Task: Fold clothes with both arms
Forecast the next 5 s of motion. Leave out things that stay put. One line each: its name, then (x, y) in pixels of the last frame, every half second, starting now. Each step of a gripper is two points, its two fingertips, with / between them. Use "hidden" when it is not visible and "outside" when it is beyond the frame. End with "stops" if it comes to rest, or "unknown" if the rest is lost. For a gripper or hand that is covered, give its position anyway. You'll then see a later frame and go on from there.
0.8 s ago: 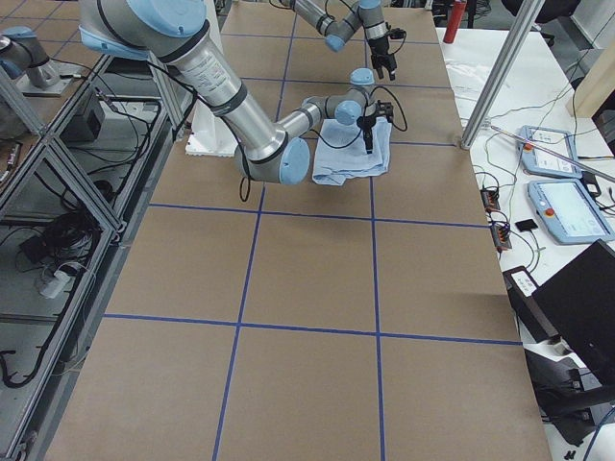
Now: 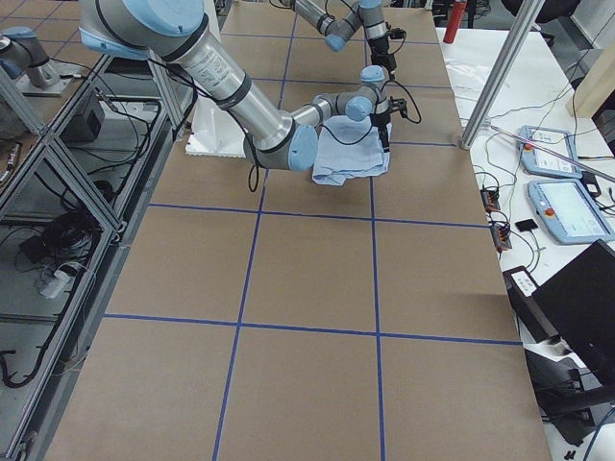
robot's left gripper: (382, 80)/(392, 81) (383, 67)/(391, 68) (384, 40)/(387, 44) (377, 16)/(374, 24) outside/(362, 8) outside/(353, 5) outside/(350, 5) outside/(347, 3) outside/(341, 3) stops
robot's right gripper: (386, 137)/(389, 151) (396, 138)/(400, 154) (403, 163)/(409, 182) (398, 217)/(409, 240) (376, 268)/(387, 298) (354, 292)/(361, 326) (339, 312)/(344, 347) (338, 300)/(336, 335) (335, 291)/(329, 325) stops

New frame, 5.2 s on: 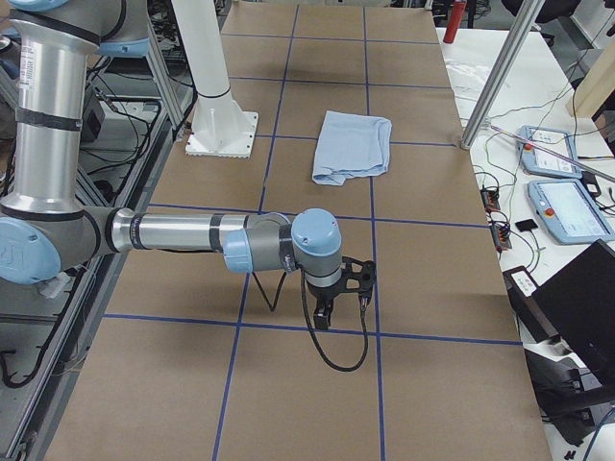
robot's right gripper: (334, 289)/(327, 323) (333, 289)/(327, 323) (333, 290)/(326, 324) (332, 291)/(325, 325) (331, 293)/(324, 327) (329, 289)/(322, 322) (322, 288)/(319, 320) (317, 290)/(316, 323) (323, 290)/(322, 324) stops

